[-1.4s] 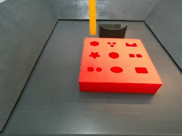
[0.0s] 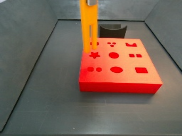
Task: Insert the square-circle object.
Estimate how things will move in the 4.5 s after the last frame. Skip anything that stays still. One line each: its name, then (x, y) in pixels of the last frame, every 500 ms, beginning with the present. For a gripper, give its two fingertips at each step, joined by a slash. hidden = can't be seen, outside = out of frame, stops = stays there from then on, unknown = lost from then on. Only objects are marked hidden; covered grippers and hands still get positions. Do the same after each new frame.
orange two-pronged square-circle peg: (89, 18) (91, 22) (93, 26) (95, 30) (97, 33) (95, 37) (92, 44) (91, 50) (91, 57) (92, 61)
robot gripper: (92, 5)/(87, 3) (92, 10)/(90, 8) (93, 15)/(93, 13) (93, 20)/(96, 18) (96, 24)/(97, 21) (94, 29)/(95, 26) (91, 36)/(92, 34) (90, 43)/(91, 41) (91, 51)/(92, 48) (91, 55)/(92, 52)

